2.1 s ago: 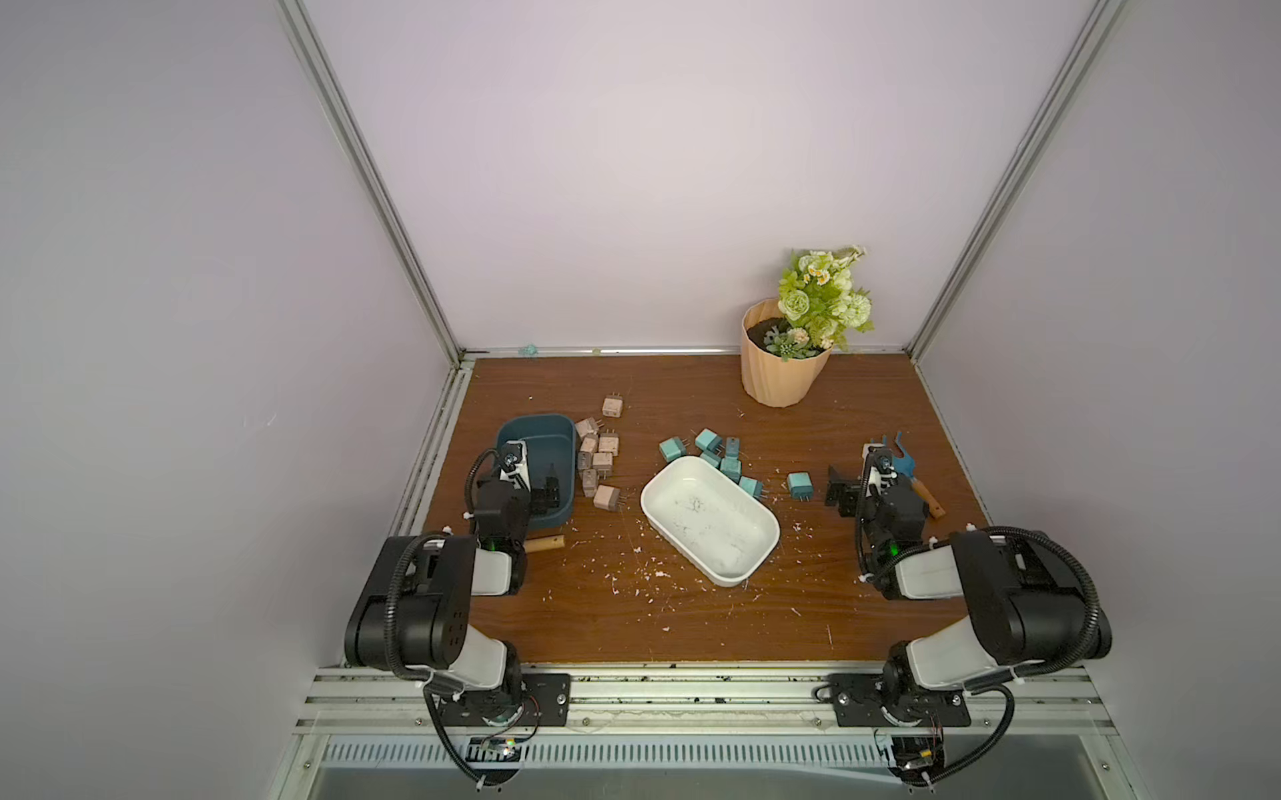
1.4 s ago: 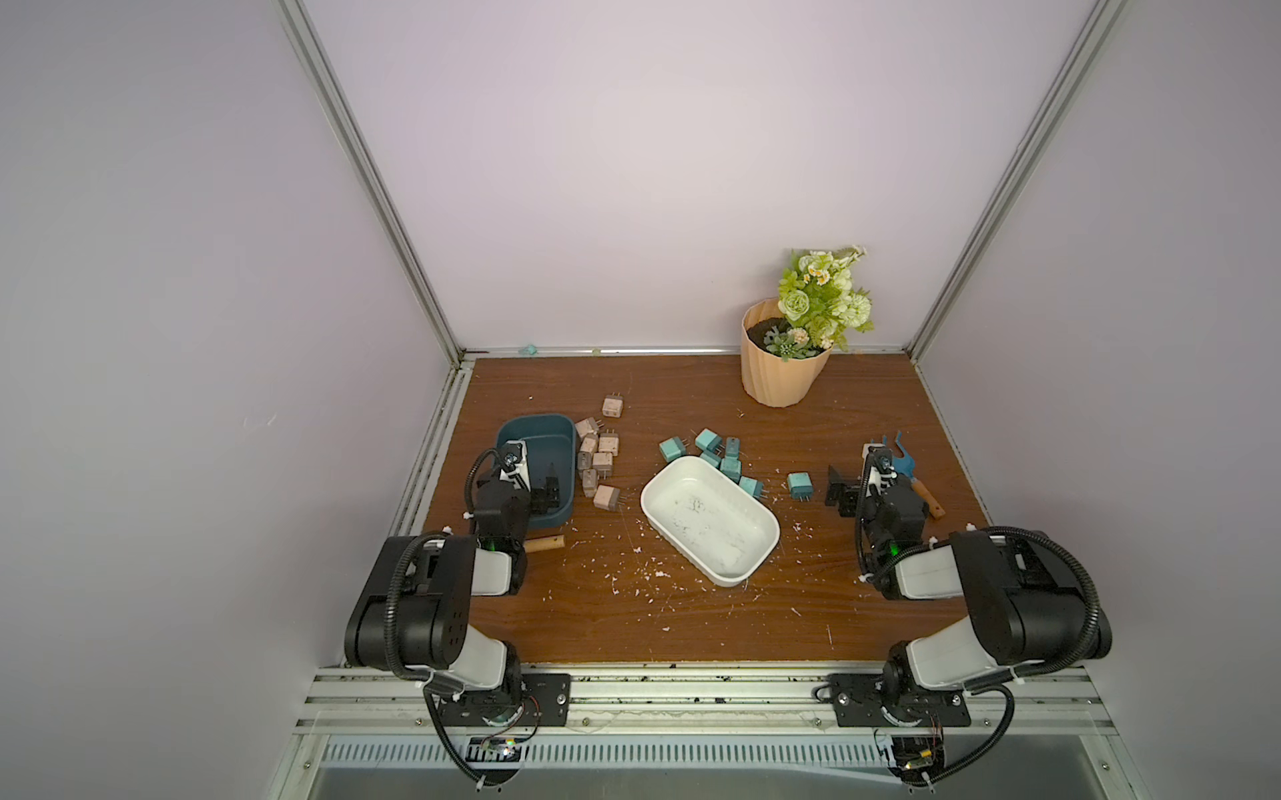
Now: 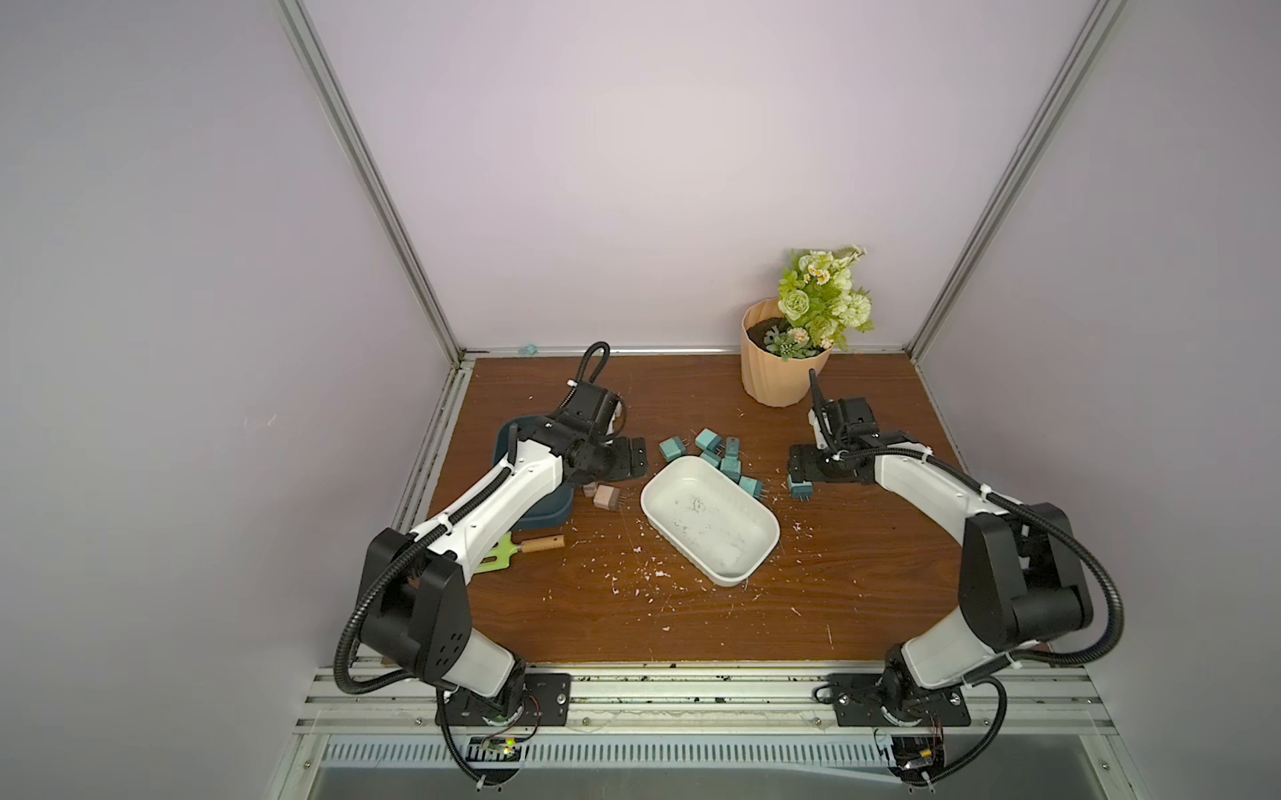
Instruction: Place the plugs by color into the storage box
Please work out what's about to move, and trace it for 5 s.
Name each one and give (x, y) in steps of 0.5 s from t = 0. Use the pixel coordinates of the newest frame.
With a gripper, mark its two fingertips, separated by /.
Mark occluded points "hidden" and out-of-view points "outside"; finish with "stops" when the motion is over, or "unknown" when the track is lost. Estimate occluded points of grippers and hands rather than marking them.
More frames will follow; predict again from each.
white storage box: (709, 520) (709, 520) (709, 520) (712, 520) (716, 520) (717, 520) (717, 520) (709, 523) (679, 534) stops
teal plug: (799, 484) (800, 486) (801, 488) (750, 499) (699, 510) (684, 513) (680, 510) (676, 511) (657, 516) stops
robot's left gripper: (600, 471)/(645, 461) (615, 517)/(662, 507) (641, 521)/(683, 516) (647, 488)/(689, 483) (565, 492)/(608, 475) (569, 507)/(612, 487) (588, 498)/(631, 479) (597, 494)/(639, 475) (596, 497)/(638, 478) (589, 519)/(629, 494) (589, 524)/(628, 499)
robot's right gripper: (788, 462)/(827, 462) (784, 479)/(809, 479) (787, 476)/(806, 476) (742, 455)/(761, 451) (679, 502)/(696, 494) (656, 495)/(688, 480) (727, 471)/(763, 465) (709, 499)/(738, 493) (702, 483)/(736, 478) (729, 482)/(765, 471) (734, 491)/(768, 479)

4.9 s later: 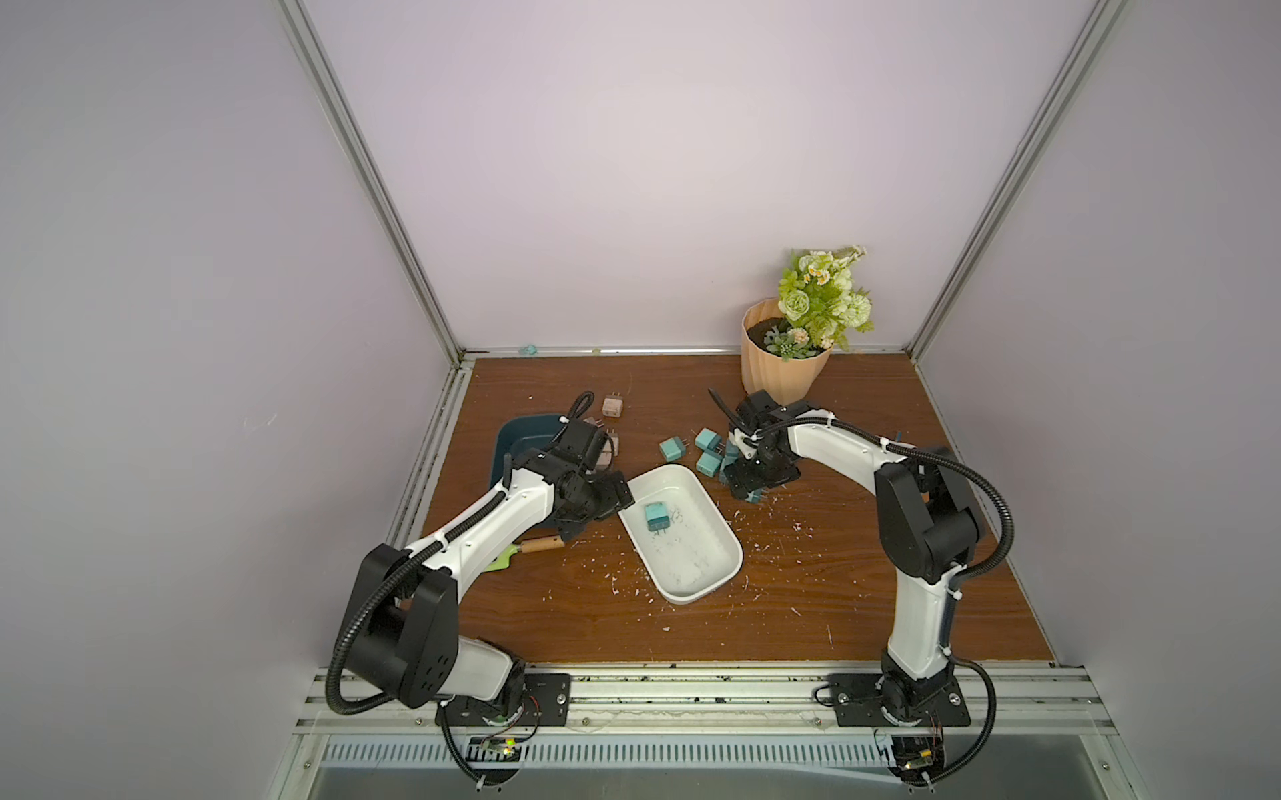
teal plug: (753, 492) (756, 492) (760, 492) (737, 487) (683, 506) stops
robot's left gripper: (589, 523)/(628, 498) (590, 522)/(630, 497) (590, 522)/(630, 498) (564, 511)/(602, 485) (552, 517)/(591, 489) stops
robot's right gripper: (733, 490)/(769, 477) (740, 474)/(773, 465) (746, 483)/(763, 479) (719, 468)/(736, 462) (665, 513)/(682, 504) (666, 519)/(683, 510) (654, 489)/(687, 474) (720, 444)/(753, 439) (719, 458)/(746, 454) (727, 462)/(744, 460) (708, 466)/(727, 461)

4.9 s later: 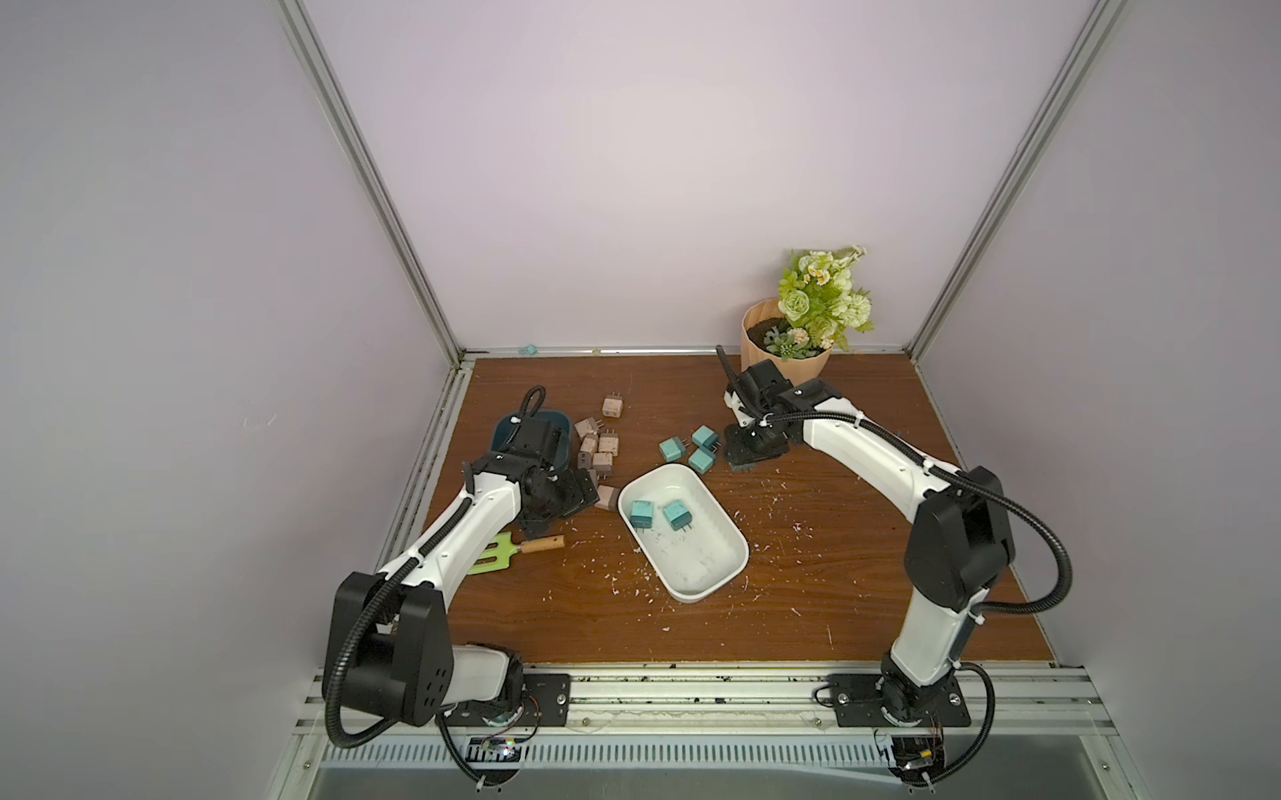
teal plug: (743, 460) (690, 525) (666, 542) stops
teal plug: hidden (731, 444) (731, 444) hidden (731, 446) (731, 448) (737, 447) (719, 488) (703, 521) stops
robot's right gripper: (723, 455)/(742, 451) (665, 534)/(682, 525) (651, 544)/(670, 534) (652, 508)/(683, 495) (709, 435)/(740, 430) (715, 440)/(737, 437) (723, 441)/(735, 440) (705, 476)/(717, 471) (695, 526)/(706, 520) (682, 535)/(705, 523) (663, 460)/(695, 447)

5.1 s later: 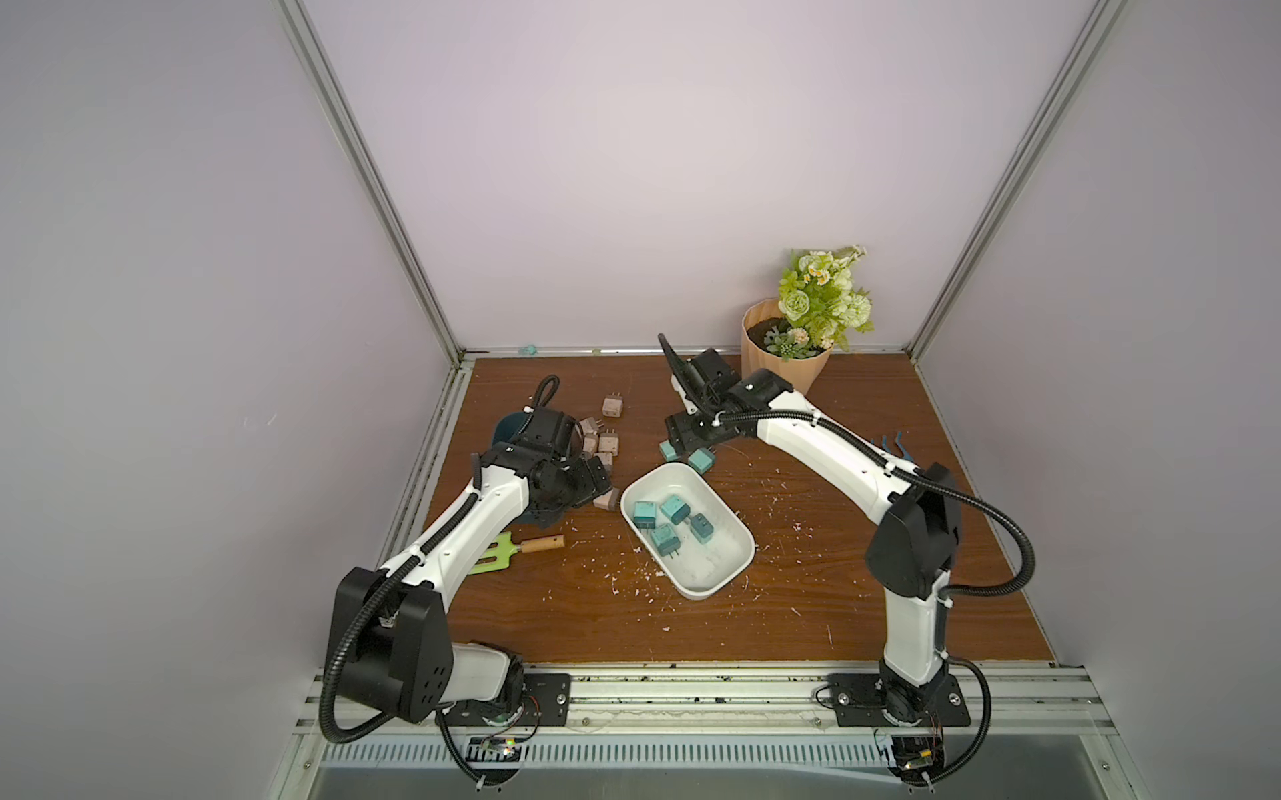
white storage box: (686, 530) (686, 530) (686, 530) (686, 530) (686, 530) (686, 530) (686, 530) (686, 530) (686, 530) (686, 530) (747, 526)
teal plug: (644, 514) (644, 514) (644, 514) (644, 514) (644, 514) (644, 514) (644, 514) (644, 514) (644, 514) (644, 514) (709, 498)
teal plug: (675, 508) (675, 508) (675, 508) (675, 508) (675, 508) (675, 508) (675, 508) (672, 508) (670, 507) (669, 504) (733, 496)
teal plug: (665, 538) (665, 538) (665, 538) (665, 538) (665, 538) (665, 538) (665, 538) (665, 538) (665, 538) (665, 538) (715, 526)
teal plug: (701, 528) (701, 528) (701, 528) (701, 528) (701, 528) (701, 528) (701, 528) hidden hidden (695, 518) (751, 518)
teal plug: hidden hidden (705, 438) (711, 438) (722, 434) (720, 491) (717, 552) (705, 558) (700, 558) (699, 554) (741, 552)
robot's right gripper: (672, 438)/(704, 428) (681, 438)/(711, 428) (693, 431)/(723, 421) (698, 424)/(713, 420) (706, 423)/(722, 419) (712, 480)/(730, 473) (696, 547)/(712, 538) (680, 556)/(700, 543) (672, 499)/(700, 482) (702, 487)/(718, 479) (771, 497)/(776, 495)

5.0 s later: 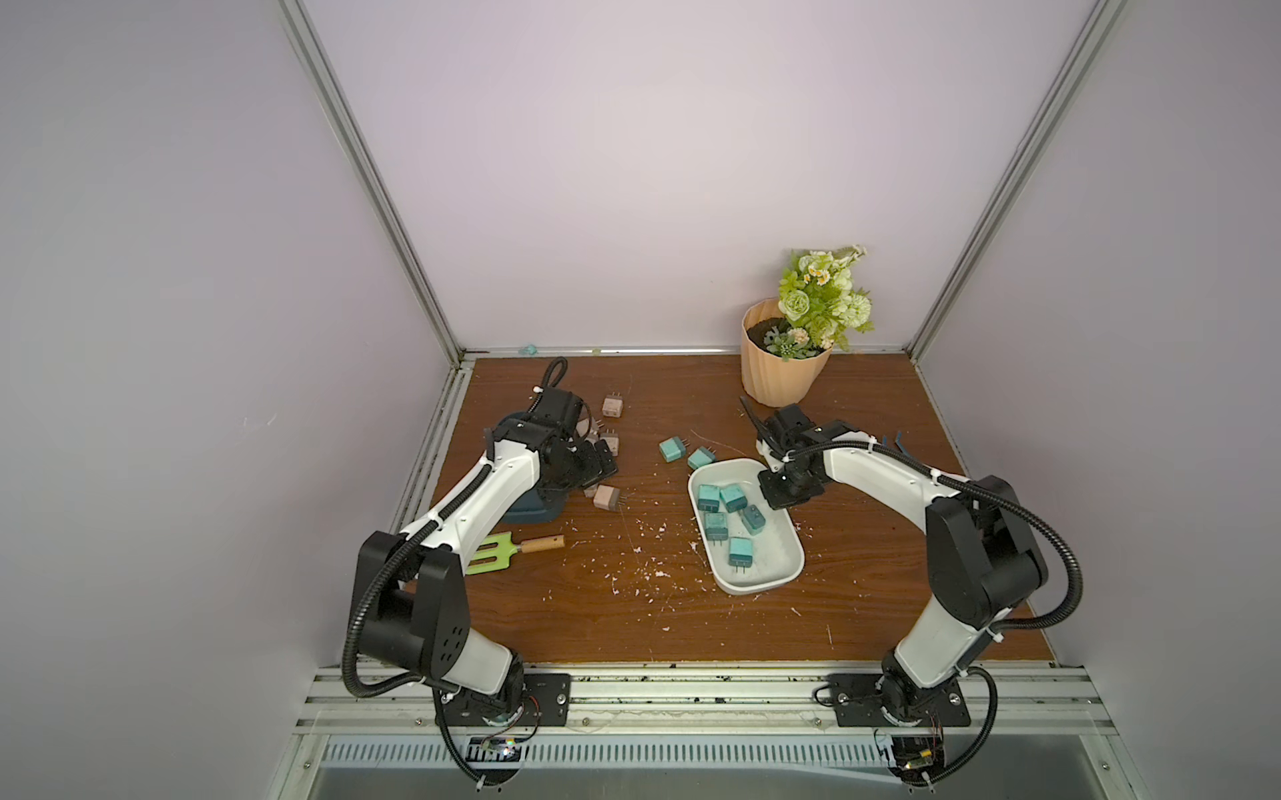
white storage box: (747, 526) (785, 522) stops
teal plug: (709, 498) (749, 492) stops
teal plug: (733, 496) (775, 492) (775, 492) (775, 492) (775, 492) (775, 492) (775, 492) hidden hidden hidden hidden
teal plug: (715, 526) (755, 520) stops
teal plug: (751, 518) (793, 516) (793, 516) (793, 516) (793, 516) (793, 516) (793, 516) hidden hidden hidden hidden
teal plug: (741, 552) (777, 548) stops
teal plug: (701, 460) (701, 460) (701, 460) (701, 461) (702, 462) (709, 464) (711, 458) (738, 495) (772, 544) (772, 554) (761, 556)
robot's right gripper: (771, 497)/(776, 495) (808, 492)/(837, 492) (727, 421)/(760, 416) (677, 436)/(707, 432) (688, 446)/(715, 443) (695, 454)/(715, 452) (691, 454)/(708, 451) (751, 468)/(771, 465) (759, 536)/(780, 533) (749, 538)/(768, 534) (744, 516)/(774, 508)

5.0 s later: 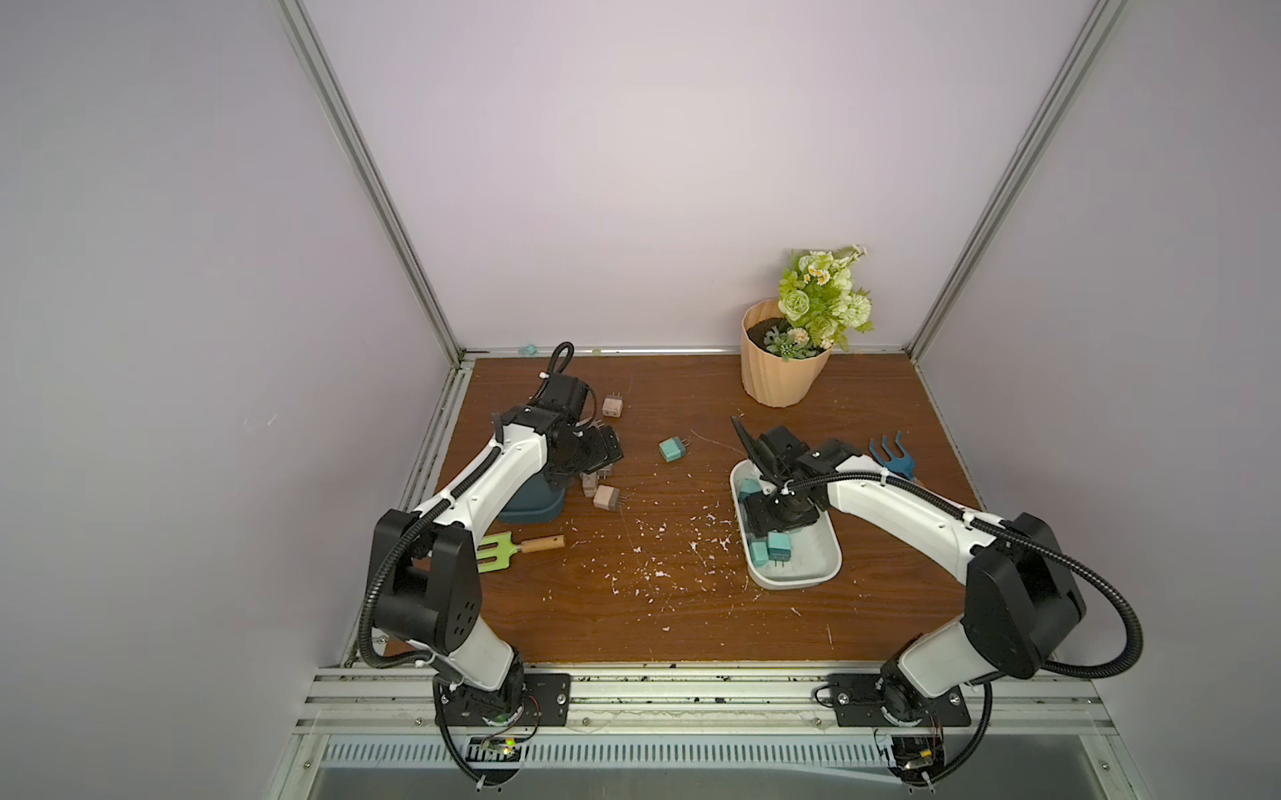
teal plug: (673, 448) (673, 448) hidden (675, 450) (680, 452) hidden (703, 432) (706, 435) (710, 432) hidden (797, 522)
robot's right gripper: (746, 523)/(775, 516) (683, 457)/(716, 448) (653, 441)/(685, 434) (659, 439)/(692, 434) (672, 448)/(704, 440) (703, 444)/(736, 436) (687, 408)/(721, 406) (690, 431)/(717, 427) (696, 428)/(713, 426) (744, 428)/(763, 425) (785, 522)/(806, 519)

